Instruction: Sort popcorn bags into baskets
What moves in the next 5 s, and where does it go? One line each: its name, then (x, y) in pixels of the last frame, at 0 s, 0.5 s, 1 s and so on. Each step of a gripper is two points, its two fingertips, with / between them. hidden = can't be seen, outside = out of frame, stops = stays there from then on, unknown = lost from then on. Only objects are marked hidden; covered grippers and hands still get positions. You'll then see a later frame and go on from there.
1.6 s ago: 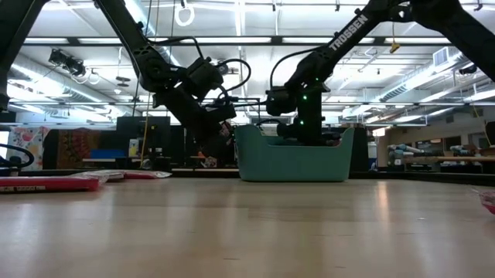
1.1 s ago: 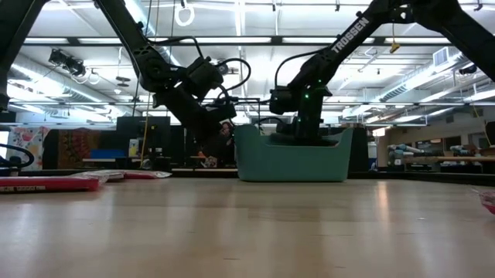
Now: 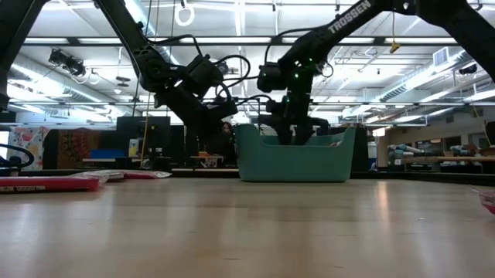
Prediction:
teal plastic basket: (295, 154) (296, 154) (297, 154) (298, 154) (298, 154) (298, 154) (300, 154) (302, 154) (302, 154) (304, 154) (306, 154)
robot's left gripper: (234, 154)/(236, 158) (234, 154)/(236, 158) (235, 154)/(237, 157) (236, 152)/(238, 156) (235, 153)/(237, 156) (235, 152)/(237, 156) (239, 148)/(242, 151) (240, 147)/(242, 150) (239, 147)/(242, 150) (247, 141)/(250, 143) (248, 142)/(250, 144)
robot's right gripper: (283, 155)/(294, 155) (297, 181)/(311, 180) (301, 180)/(301, 180) (290, 139)/(290, 139) (280, 160)/(294, 160) (292, 182)/(304, 182) (294, 172)/(294, 172) (292, 135)/(293, 135) (295, 164)/(316, 164) (287, 181)/(312, 185) (279, 165)/(301, 169)

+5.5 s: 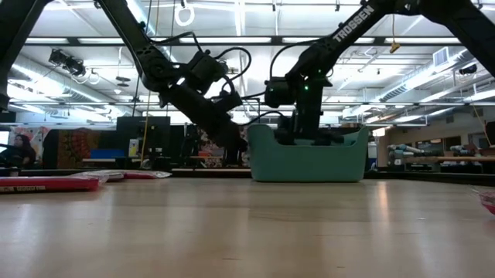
teal plastic basket: (308, 154) (308, 154) (305, 154) (303, 154) (304, 153) (305, 152) (308, 154) (310, 154) (310, 154) (314, 154) (320, 154)
red popcorn bag: hidden hidden hidden (282, 150) (274, 145) (266, 141) (274, 151) (278, 155) (278, 155) (284, 156) (292, 156)
robot's left gripper: (245, 147)/(247, 149) (245, 147)/(247, 149) (243, 159)/(244, 161) (244, 158)/(245, 160) (244, 159)/(245, 161) (245, 157)/(246, 159) (246, 154)/(248, 156) (244, 152)/(245, 154) (242, 147)/(244, 149) (250, 143)/(252, 144) (255, 142)/(256, 144)
robot's right gripper: (291, 172)/(313, 172) (293, 174)/(315, 176) (270, 166)/(291, 177) (260, 150)/(267, 156) (248, 135)/(260, 145) (255, 134)/(271, 146) (266, 142)/(283, 152) (259, 127)/(274, 139) (301, 132)/(317, 137) (319, 167)/(336, 165) (333, 176)/(349, 173)

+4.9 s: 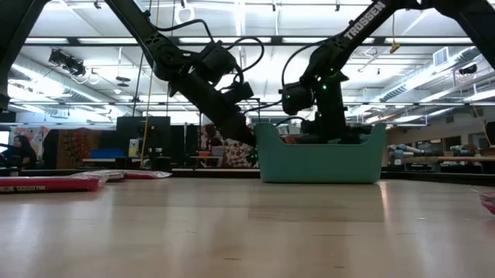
red popcorn bag: (292, 156) (294, 154) (292, 153) (296, 152) (301, 152) (299, 156) hidden hidden hidden (290, 152) (287, 153)
robot's right gripper: (332, 175)/(349, 171) (325, 181)/(343, 182) (317, 183)/(328, 185) (321, 152)/(321, 152) (297, 136)/(297, 136) (283, 138)/(283, 138) (277, 131)/(279, 132) (328, 152)/(329, 152) (326, 181)/(326, 182) (300, 176)/(300, 176) (284, 177)/(284, 177)

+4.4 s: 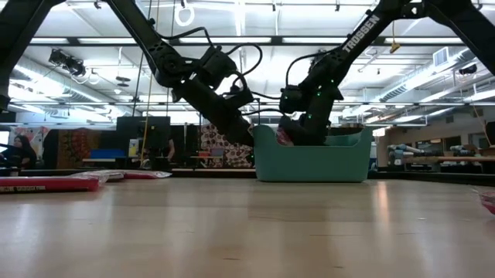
red popcorn bag: (493, 202) (493, 202) (493, 202) (493, 202) (493, 202) (493, 202) (493, 202) (493, 202) (479, 195) stops
robot's left gripper: (255, 143)/(256, 145) (254, 141)/(256, 143) (248, 141)/(250, 143) (241, 133)/(243, 135) (228, 120)/(231, 121) (228, 85)/(232, 83) (193, 66)/(195, 64) (139, 30)/(140, 24) (153, 5)/outside outside outside
robot's right gripper: (296, 174)/(297, 174) (289, 178)/(289, 179) (288, 178)/(289, 179) (297, 171)/(298, 171) (298, 140)/(298, 140) (307, 62)/(307, 62) outside outside (423, 114)/(422, 115) outside outside

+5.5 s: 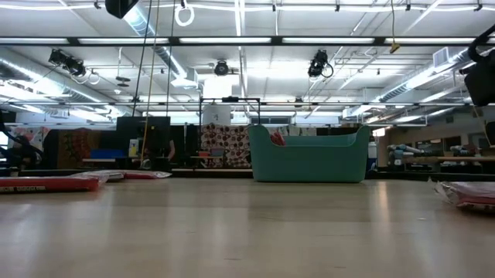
teal plastic basket: (309, 154) (309, 154) (309, 154) (309, 154) (299, 154) (289, 154) (289, 154) (288, 154) (290, 154) stops
red popcorn bag: (283, 154) (283, 154) (283, 154) (283, 154) (277, 154) (270, 154) (269, 154) (266, 154) (264, 154) stops
red popcorn bag: (476, 194) (426, 172) (376, 151) (326, 130) (312, 141) (299, 151) (284, 150) (275, 152) (271, 152) stops
robot's left gripper: outside (193, 46)/(194, 45) (202, 96)/(202, 96) (199, 105)/(200, 105) (195, 114)/(195, 113) (225, 152)/(225, 152) (237, 169)/(238, 169) (237, 169)/(237, 169) (235, 170)/(235, 170) (234, 165)/(234, 165) (235, 164)/(235, 165)
robot's right gripper: outside (484, 136)/(483, 138) (339, 81)/(340, 80) (333, 120)/(335, 120) (315, 145)/(316, 145) (298, 144)/(300, 144) (281, 143)/(283, 143) (260, 144)/(267, 146) (259, 145)/(270, 147) (257, 138)/(267, 144) (256, 133)/(264, 140)

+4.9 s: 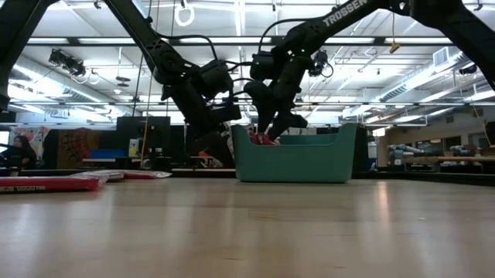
teal plastic basket: (294, 154) (287, 154) (279, 154) (275, 154) (281, 154) (294, 154) (303, 154) (303, 154) (303, 154) (319, 154) (323, 154)
red popcorn bag: (260, 154) (260, 154) (258, 154) (255, 154) (258, 154) (264, 152) (268, 149) (266, 150) (263, 151) (283, 151) (289, 151)
red popcorn bag: (268, 153) (268, 154) (265, 155) (262, 156) (265, 156) (276, 155) (284, 153) (279, 152) (275, 151) (292, 151) (297, 151)
robot's left gripper: (235, 164)/(235, 165) (236, 167)/(235, 167) (222, 154)/(222, 154) (215, 149)/(215, 150) (218, 151)/(218, 151) (240, 161)/(241, 161) (244, 161)/(244, 161) (243, 161)/(244, 161) (245, 161)/(245, 161) (256, 156)/(256, 157) (260, 155)/(260, 155)
robot's right gripper: (256, 134)/(265, 141) (256, 135)/(259, 140) (258, 138)/(257, 142) (251, 132)/(251, 135) (300, 151)/(297, 149) (317, 179)/(312, 177) (306, 176)/(302, 174) (284, 157)/(283, 158) (274, 157)/(274, 158) (298, 171)/(296, 171) (305, 183)/(304, 183)

